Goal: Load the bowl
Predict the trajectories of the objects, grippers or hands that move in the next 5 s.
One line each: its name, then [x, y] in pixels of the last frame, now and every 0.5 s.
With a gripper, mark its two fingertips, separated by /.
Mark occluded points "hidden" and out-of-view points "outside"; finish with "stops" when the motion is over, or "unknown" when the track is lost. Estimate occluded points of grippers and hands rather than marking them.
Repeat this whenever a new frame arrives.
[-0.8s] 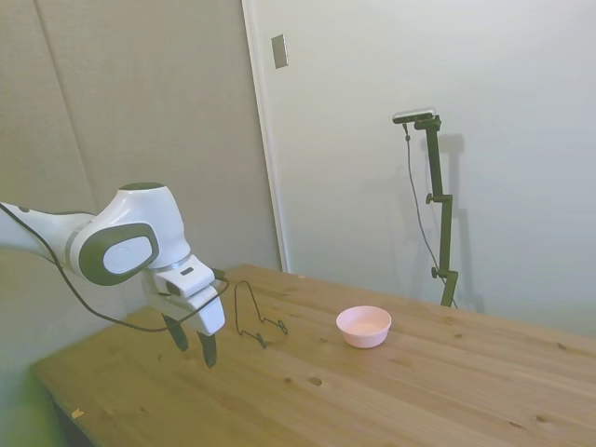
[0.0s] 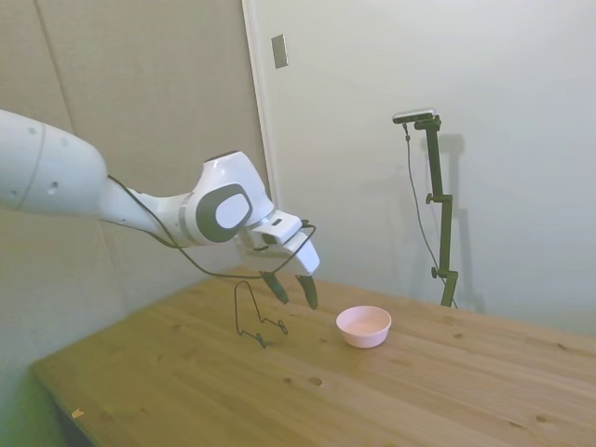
pink bowl: [364, 327] [364, 327] [364, 327] [364, 327] [348, 321] [321, 310] [294, 300] [279, 299] [267, 300] [262, 302] [257, 303]
robot gripper: [286, 304]/[314, 310] [307, 311]/[334, 318] [327, 319]/[354, 326] [336, 323]/[356, 332] [323, 317]/[338, 324] [298, 303]/[307, 308] [273, 290]/[277, 292] [259, 286]/[261, 288] [247, 286]/[250, 288] [243, 287]/[245, 289] [239, 288]/[242, 290]

